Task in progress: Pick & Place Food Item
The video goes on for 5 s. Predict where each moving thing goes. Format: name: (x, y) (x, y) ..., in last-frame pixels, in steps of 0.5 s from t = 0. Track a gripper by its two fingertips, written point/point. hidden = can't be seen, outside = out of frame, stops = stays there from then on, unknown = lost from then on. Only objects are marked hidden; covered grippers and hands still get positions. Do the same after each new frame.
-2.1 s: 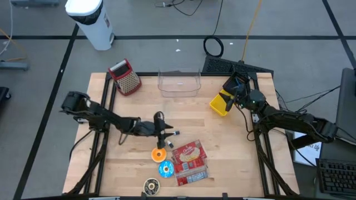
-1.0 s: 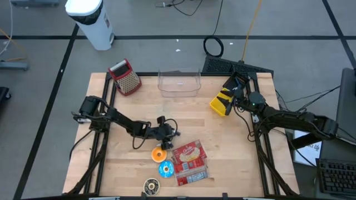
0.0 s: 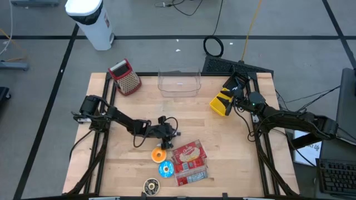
small white-capped bottle: (176, 134) (177, 132) (179, 131) (184, 127) (195, 121) (197, 113) (198, 114) hidden hidden hidden hidden
robot's left gripper: (175, 130)/(176, 136) (176, 132)/(176, 133) (176, 132)/(176, 133) (180, 129)/(180, 130) (192, 119)/(192, 120) (195, 113)/(195, 114) (195, 114)/(195, 115) (195, 114)/(195, 115) (196, 122)/(196, 123) stops
robot's right gripper: (217, 96)/(220, 91) (217, 96)/(220, 91) (217, 96)/(220, 92) (216, 99)/(217, 95) (210, 112)/(209, 108) (202, 119)/(200, 112) (194, 119)/(193, 112) (194, 120)/(193, 115) (210, 138)/(209, 132) (245, 142)/(248, 137) (245, 144)/(249, 140)

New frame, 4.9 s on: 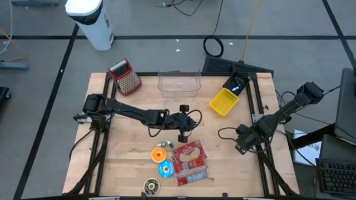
robot's left gripper: (196, 123)/(196, 124) (200, 132)/(200, 133) (200, 132)/(200, 133) (200, 132)/(200, 133) (200, 132)/(200, 133) (200, 131)/(200, 132) (198, 132)/(198, 133) stops
robot's right gripper: (245, 145)/(249, 141) (228, 155)/(229, 151) (239, 158)/(239, 158) (257, 154)/(257, 154) (255, 145)/(255, 145) (242, 135)/(242, 135) (245, 144)/(244, 138) (247, 146)/(246, 139) (249, 144)/(249, 141) (245, 145)/(245, 143) (225, 145)/(225, 143)

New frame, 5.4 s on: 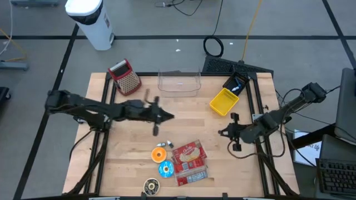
small white-capped bottle: (225, 133) (223, 111) hidden hidden hidden hidden hidden hidden (230, 88) stops
robot's left gripper: (174, 116)/(174, 117) (160, 113)/(160, 114) (160, 113)/(160, 114) (160, 112)/(160, 113) (160, 112)/(160, 113) (160, 112)/(160, 113) (160, 112)/(160, 113) (160, 114)/(160, 115) (161, 120)/(161, 121) (165, 134)/(165, 138) (160, 140)/(161, 147)
robot's right gripper: (221, 134)/(221, 132) (217, 110)/(218, 108) (227, 88)/(229, 87) (233, 87)/(234, 87) (233, 88)/(235, 88) (232, 88)/(236, 87) (223, 87)/(226, 84) (213, 119)/(212, 114) (214, 131)/(212, 125) stops

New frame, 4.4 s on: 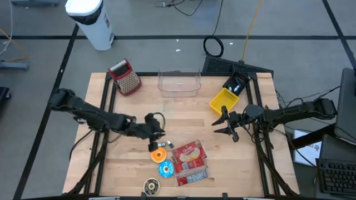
small white-capped bottle: (161, 144) (161, 144) (163, 145) (164, 145) (164, 145) (165, 143) (170, 136) (179, 126) (185, 120) (188, 117) (187, 118)
orange spool with white-green side: (159, 154) (159, 155) (160, 154) (160, 152) (160, 150) (161, 149) (163, 147) (165, 144) (166, 141) stops
robot's left gripper: (165, 132)/(166, 135) (161, 140)/(162, 148) (160, 139)/(161, 146) (163, 138)/(164, 145) (162, 139)/(162, 144) (164, 139)/(164, 142) (168, 133)/(168, 136) (179, 124)/(179, 127) (186, 115)/(186, 118) stops
robot's right gripper: (214, 131)/(212, 125) (214, 131)/(212, 126) (214, 131)/(212, 126) (214, 131)/(212, 126) (214, 131)/(212, 126) (214, 131)/(212, 126) (214, 131)/(212, 126) (212, 128)/(210, 122) (205, 121)/(205, 117) (193, 121)/(193, 114) (183, 122)/(184, 115)

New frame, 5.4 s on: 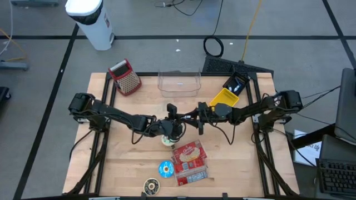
small white-capped bottle: (187, 117) (192, 136) (193, 137) hidden hidden hidden (202, 133) (204, 129) (208, 120) (213, 111) (225, 95)
orange spool with white-green side: (168, 139) (168, 139) (168, 139) (169, 139) (171, 138) (175, 136) stops
robot's right gripper: (183, 120)/(183, 115) (183, 119)/(183, 118) (189, 136)/(189, 132) (193, 141)/(194, 134) (194, 139)/(195, 135) (199, 135)/(200, 132) (202, 135)/(202, 130) (203, 134)/(204, 131) (202, 133)/(202, 131) (210, 117)/(210, 115) (227, 95)/(229, 93)

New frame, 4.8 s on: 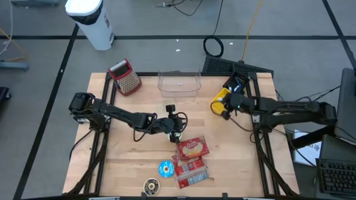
small white-capped bottle: (221, 99) (230, 88) (231, 88) hidden hidden hidden hidden hidden (233, 89) stops
orange spool with white-green side: (175, 136) (175, 136) (175, 136) (175, 136) (175, 136) (175, 135) (175, 135) (175, 135) (175, 135) (177, 131) (175, 101)
robot's left gripper: (186, 119)/(186, 122) (186, 119)/(186, 122) (186, 119)/(186, 122) (186, 119)/(186, 122) (179, 129)/(179, 132) (176, 136)/(176, 142) (175, 132)/(176, 142) (175, 136)/(176, 143) (176, 137)/(176, 141) (177, 133)/(177, 134) (175, 104)/(175, 105)
robot's right gripper: (221, 102)/(222, 100) (235, 87)/(237, 86) (235, 89)/(237, 88) (232, 88)/(238, 86) (217, 92)/(220, 89) (209, 97)/(211, 92) (206, 109)/(207, 103) (206, 116)/(206, 111) stops

